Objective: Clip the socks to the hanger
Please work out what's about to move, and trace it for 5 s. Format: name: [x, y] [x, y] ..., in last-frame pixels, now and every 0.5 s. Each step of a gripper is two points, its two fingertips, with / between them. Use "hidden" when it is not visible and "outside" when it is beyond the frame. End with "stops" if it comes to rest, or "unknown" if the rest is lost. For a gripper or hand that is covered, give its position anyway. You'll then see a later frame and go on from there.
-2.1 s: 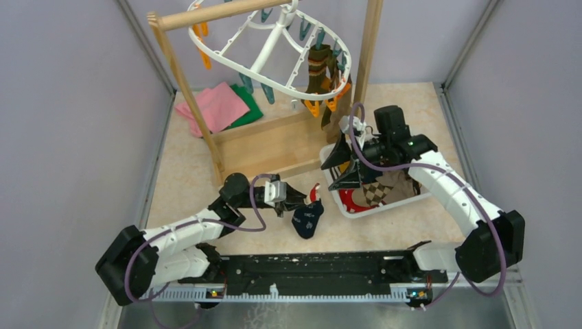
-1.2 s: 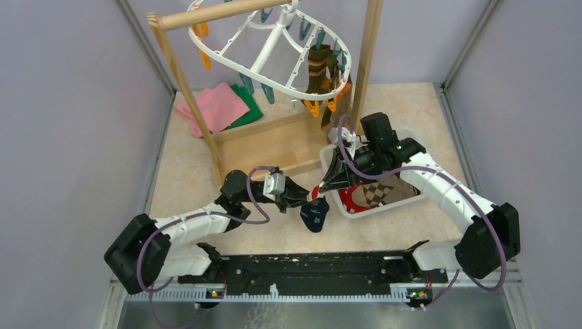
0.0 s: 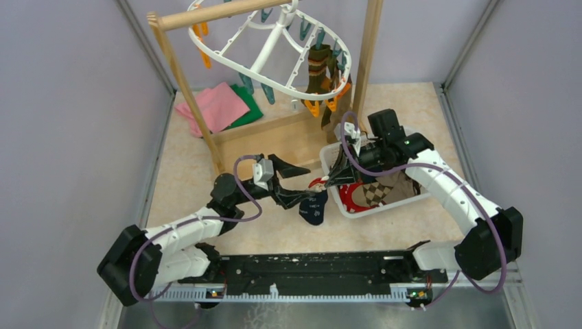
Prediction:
navy Santa sock: [314, 202] [314, 200] [315, 197] [320, 194] [337, 176] [346, 159] [342, 165] [336, 173] [329, 176] [318, 179] [313, 181]
robot's left gripper: [310, 172]/[314, 191] [314, 182]/[314, 182] [314, 179]/[314, 179] [310, 171]/[312, 179] [299, 150]/[309, 172] [312, 144]/[319, 160] [331, 150]/[331, 172] [341, 157]/[341, 172] [338, 159]/[338, 159] [323, 166]/[323, 166] [317, 170]/[317, 170]
robot's right gripper: [324, 184]/[323, 183] [324, 184]/[322, 178] [324, 183]/[320, 174] [325, 175]/[324, 175] [350, 152]/[350, 151] [365, 134]/[365, 133] [347, 150]/[347, 149] [344, 150]/[344, 150] [344, 150]/[344, 144] [353, 120]/[360, 110] [352, 101]/[364, 99]

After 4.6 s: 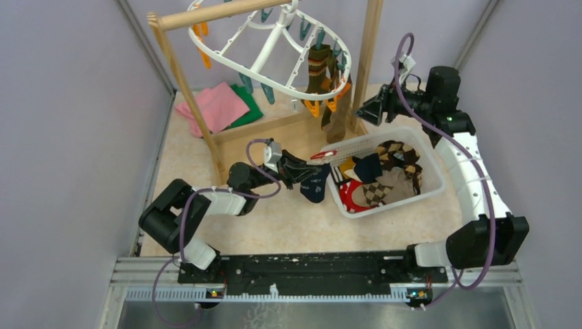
navy Santa sock: [316, 179] [313, 181] [310, 183] [310, 183] [310, 182] [315, 183] [342, 192] [359, 200] [364, 199] stops
robot's left gripper: [321, 167]/[321, 167] [316, 171]/[316, 171] [315, 171]/[315, 171] [315, 171]/[315, 171] [315, 171]/[315, 171] [317, 170]/[317, 170] [351, 178]/[351, 178] [373, 186]/[373, 186] stops
robot's right gripper: [353, 112]/[362, 105] [347, 109]/[359, 106] [342, 93]/[355, 92] [336, 90]/[350, 88] [333, 99]/[346, 97] [331, 123]/[340, 120] [336, 128]/[344, 125] [336, 124]/[346, 121] [334, 124]/[349, 119] stops

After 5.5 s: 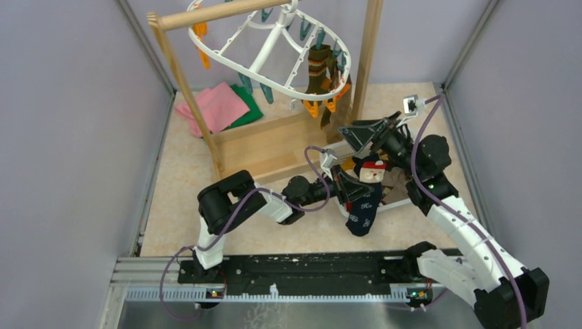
navy Santa sock: [365, 199] [351, 196] [325, 184] [310, 184] [307, 183] [305, 181] [307, 178] [312, 169] [318, 160] [324, 153] [329, 149]
robot's left gripper: [374, 187]/[374, 187] [358, 191]/[358, 191] [330, 169]/[330, 169] [316, 171]/[316, 171] [314, 171]/[314, 171] [312, 172]/[312, 172] [312, 172]/[312, 172] [315, 167]/[315, 167] [322, 147]/[322, 147] [331, 144]/[331, 144] [334, 139]/[334, 139]
robot's right gripper: [339, 126]/[352, 121] [350, 117]/[372, 111] [348, 112]/[368, 110] [341, 102]/[358, 101] [337, 94]/[354, 92] [331, 86]/[346, 84] [334, 83]/[348, 81] [339, 81]/[345, 80] [336, 82]/[341, 82] [332, 86]/[336, 85] [329, 89]/[333, 87]

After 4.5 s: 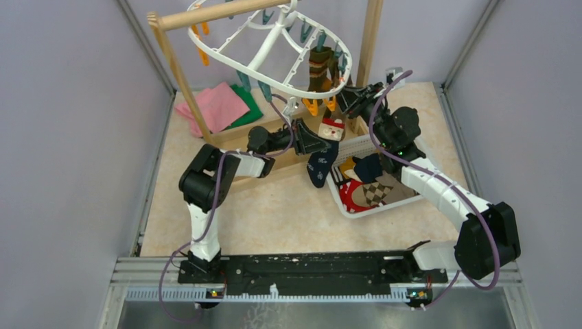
navy Santa sock: [325, 153] [329, 149] [325, 142] stops
robot's left gripper: [331, 144]/[331, 144] [334, 138]/[334, 138] [330, 133]/[330, 133] [329, 132]/[329, 132] [328, 128]/[328, 128] [329, 130]/[329, 130] [329, 131]/[329, 131] [329, 131]/[329, 131] [333, 136]/[333, 136] [333, 132]/[333, 132] [331, 131]/[331, 131]

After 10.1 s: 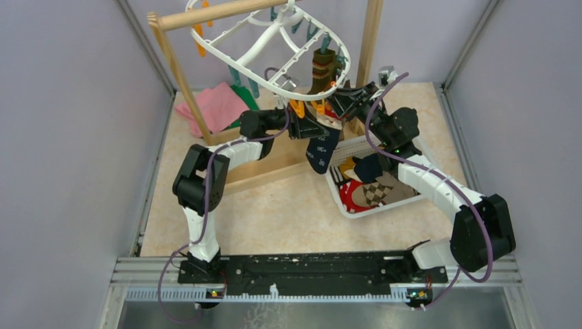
navy Santa sock: [325, 140] [327, 165] [330, 197] [330, 198] [329, 200] [329, 201] [324, 199] [314, 191] [312, 177] [316, 157] [318, 146]
robot's left gripper: [330, 132]/[330, 132] [332, 159]/[332, 159] [342, 184]/[342, 184] [339, 187]/[339, 187] [335, 192]/[336, 193] [335, 187]/[335, 186] [333, 185]/[333, 185] [322, 182]/[322, 182] [319, 164]/[319, 164] [322, 144]/[322, 144] [322, 132]/[322, 133]

